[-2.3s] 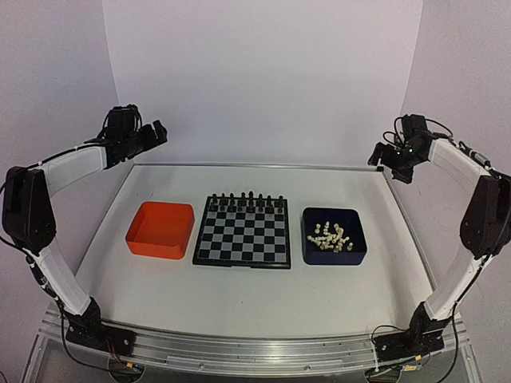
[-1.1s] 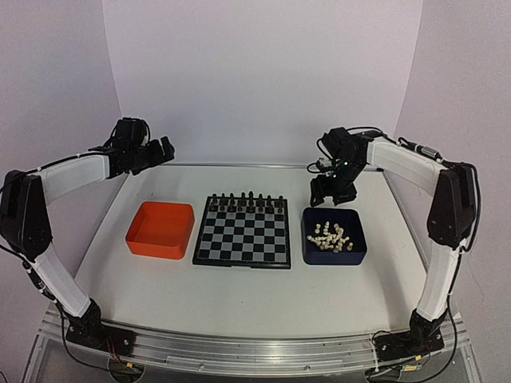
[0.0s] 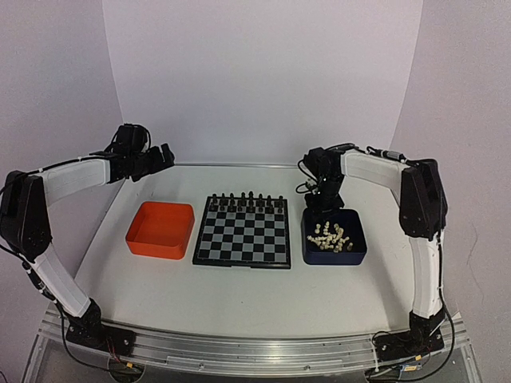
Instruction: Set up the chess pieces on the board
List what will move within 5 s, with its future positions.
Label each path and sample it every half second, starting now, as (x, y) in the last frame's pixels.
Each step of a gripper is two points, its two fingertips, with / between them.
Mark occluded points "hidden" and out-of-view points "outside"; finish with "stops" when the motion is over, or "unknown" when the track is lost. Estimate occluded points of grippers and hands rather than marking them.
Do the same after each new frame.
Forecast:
white chess rook: (318, 228) (318, 228) (318, 228) (318, 229) (318, 224) (307, 219) (286, 238) (283, 250) (281, 253) stops
robot's right gripper: (313, 221)/(323, 219) (313, 225)/(321, 223) (315, 226)/(322, 224) (316, 229)/(320, 228) (317, 227)/(319, 227) (311, 209)/(313, 209) (284, 241)/(285, 240) (282, 250)/(284, 249) (281, 251)/(282, 250) (280, 253)/(281, 252) (277, 255)/(284, 251)

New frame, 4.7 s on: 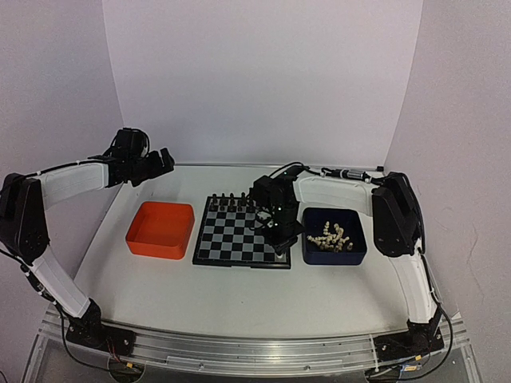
robot's right gripper: (279, 253)/(281, 252) (274, 256)/(286, 250) (268, 224)/(293, 212) (309, 201)/(335, 196) (332, 213)/(352, 211) (335, 221)/(349, 220) (336, 226)/(347, 225) (338, 230)/(345, 229) (342, 232)/(342, 232) (343, 231)/(344, 231) (344, 226)/(345, 226)

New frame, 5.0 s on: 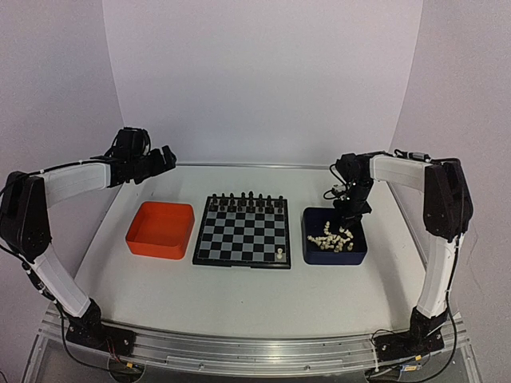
white chess knight: (343, 229) (340, 226) (338, 221) (310, 222) (281, 223) (267, 237) (267, 249) (267, 251) stops
robot's right gripper: (344, 226)/(345, 226) (343, 224)/(343, 224) (340, 219)/(341, 219) (334, 209)/(334, 209) (284, 216)/(285, 216) (268, 235)/(268, 235) (268, 247)/(269, 247) (269, 248)/(269, 248) (269, 249)/(269, 249) (269, 253)/(270, 253) (267, 254)/(272, 253)

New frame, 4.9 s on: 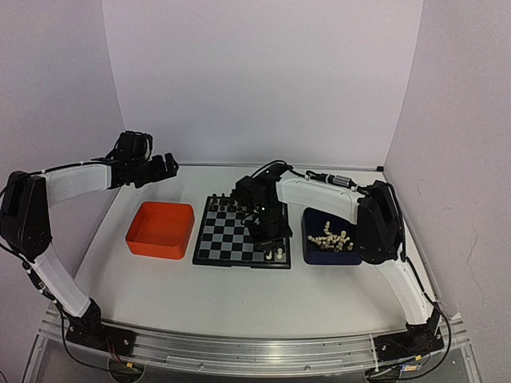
white chess bishop: (327, 227) (327, 227) (327, 227) (327, 227) (327, 227) (327, 227) (327, 227) (327, 228) (327, 225) (324, 216) (300, 209)
robot's left gripper: (152, 176)/(177, 167) (152, 176)/(177, 167) (152, 176)/(177, 167) (152, 174)/(177, 164) (156, 170)/(180, 159) (161, 166)/(184, 155) stops
robot's right gripper: (268, 254)/(271, 253) (266, 254)/(273, 252) (262, 236)/(281, 231) (305, 207)/(329, 204) (329, 213)/(348, 214) (327, 219)/(340, 220) (325, 222)/(333, 222) (326, 224)/(328, 224) (328, 221)/(329, 221) (325, 218)/(326, 218) (304, 204)/(305, 204)

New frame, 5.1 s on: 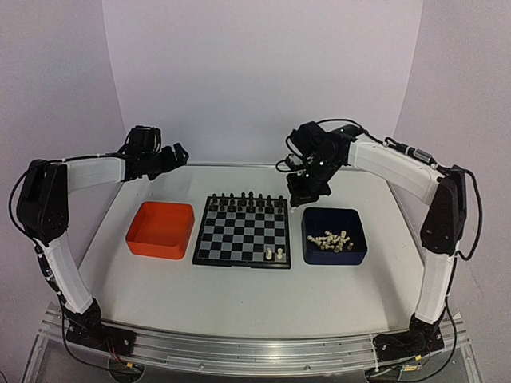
white chess bishop: (293, 209) (263, 231) (255, 247) (257, 252) stops
robot's left gripper: (164, 167)/(187, 156) (161, 168)/(184, 157) (157, 172)/(181, 162) (155, 172)/(180, 162) (155, 174)/(179, 163) (154, 173)/(178, 163) (154, 173)/(178, 162) (154, 173)/(178, 162) (155, 170)/(179, 159) (165, 160)/(188, 150) (164, 148)/(187, 135)
robot's right gripper: (294, 204)/(294, 204) (262, 228)/(263, 228) (254, 243)/(255, 243) (256, 248)/(256, 248) (257, 252)/(257, 251) (258, 250)/(259, 250) (256, 251)/(260, 249) (252, 250)/(265, 243) (261, 210)/(287, 201) (314, 203)/(337, 199) (320, 208)/(341, 203)

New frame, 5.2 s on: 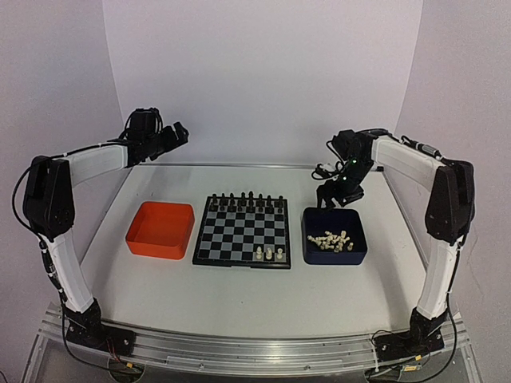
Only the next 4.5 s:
robot's left gripper: (164, 146)/(187, 133) (167, 148)/(190, 135) (169, 148)/(192, 135) (170, 150)/(193, 138) (174, 161)/(196, 150) (175, 165)/(197, 155) stops
robot's right gripper: (320, 211)/(340, 205) (325, 216)/(340, 205) (329, 224)/(344, 213) (318, 221)/(329, 217) (317, 228)/(325, 225) (313, 238)/(320, 236) (313, 241)/(319, 238) (312, 245)/(318, 242) (314, 242)/(316, 241) (313, 234)/(314, 233)

